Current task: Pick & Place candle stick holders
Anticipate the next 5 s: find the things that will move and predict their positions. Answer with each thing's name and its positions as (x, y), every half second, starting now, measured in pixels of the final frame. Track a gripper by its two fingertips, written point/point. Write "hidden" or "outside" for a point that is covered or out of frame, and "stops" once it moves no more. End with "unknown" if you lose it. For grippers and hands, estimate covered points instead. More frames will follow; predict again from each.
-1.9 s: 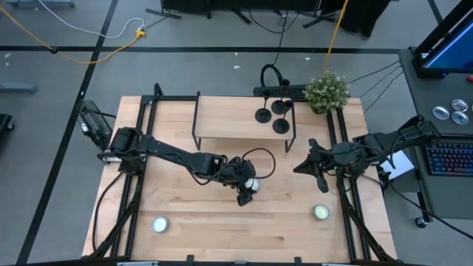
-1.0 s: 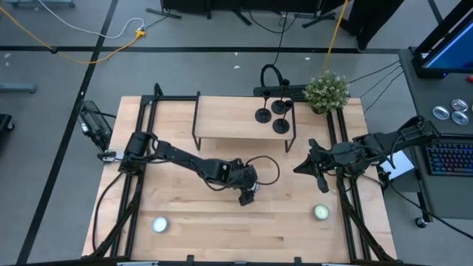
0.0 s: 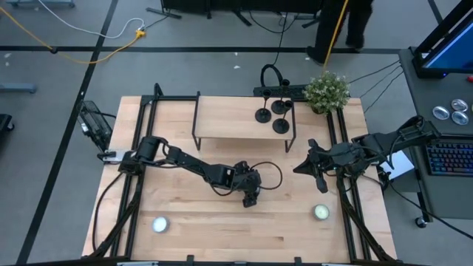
robot's left gripper: (255, 177)/(259, 193) (255, 178)/(259, 192) (256, 167)/(260, 181) (228, 110)/(238, 122) (208, 96)/(220, 103) (211, 99)/(222, 106) (206, 102)/(218, 109) (205, 105)/(218, 112) (204, 104)/(218, 112) (202, 97)/(217, 104) (194, 141)/(205, 150)

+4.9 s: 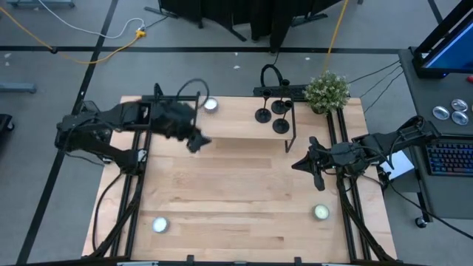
robot's left gripper: (202, 129)/(212, 139) (162, 168)/(177, 176) (158, 186)/(172, 198) (152, 196)/(168, 211) (147, 211)/(164, 223) (149, 218)/(165, 228) (151, 220)/(167, 230) (153, 222)/(168, 232) (152, 222)/(167, 232) (154, 223)/(166, 230) (157, 221)/(169, 228)

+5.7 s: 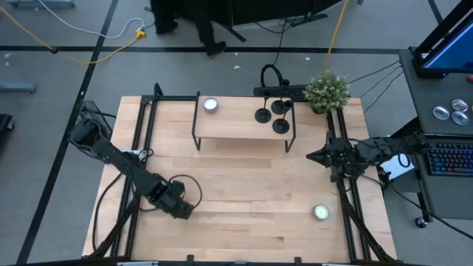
robot's left gripper: (173, 211)/(184, 216) (188, 179)/(200, 186) (206, 130)/(218, 137) (202, 119)/(214, 128) (203, 120)/(214, 129) (203, 122)/(215, 130) (202, 121)/(215, 131) (202, 121)/(215, 130) (199, 115)/(213, 125) (196, 121)/(211, 129) (201, 139)/(212, 152)

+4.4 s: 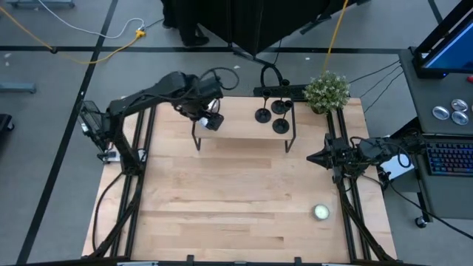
robot's left gripper: (196, 119)/(212, 127) (199, 133)/(211, 144) (203, 149)/(213, 165) (204, 146)/(216, 163) (197, 148)/(210, 165) (193, 154)/(204, 170) (183, 150)/(190, 166) (175, 145)/(180, 161) stops
robot's right gripper: (307, 158)/(307, 158) (307, 158)/(307, 158) (308, 158)/(308, 158) (306, 170)/(306, 170) (305, 189)/(304, 187) (320, 204)/(318, 199) (326, 217)/(327, 208) (321, 218)/(324, 211) (320, 220)/(323, 212) (319, 222)/(324, 209) (315, 220)/(320, 207)

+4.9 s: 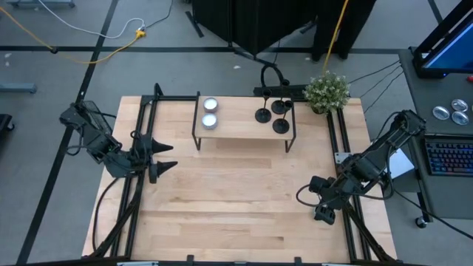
robot's right gripper: (315, 220)/(321, 207) (318, 215)/(325, 202) (322, 212)/(332, 202) (318, 212)/(330, 204) (317, 213)/(329, 205) (316, 216)/(328, 209) (313, 217)/(324, 209) (313, 217)/(324, 209) (314, 218)/(324, 209) (311, 222)/(320, 213) (310, 223)/(319, 213)

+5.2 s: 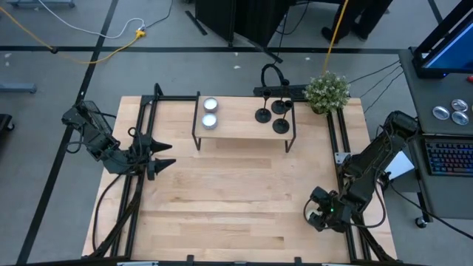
robot's right gripper: (310, 222)/(318, 212) (310, 223)/(318, 212) (310, 226)/(320, 213) (307, 223)/(317, 211) (309, 224)/(319, 210) (308, 227)/(317, 212) (307, 232)/(314, 216) (307, 231)/(314, 216) (307, 227)/(315, 213) (308, 221)/(318, 207) (313, 217)/(323, 204)

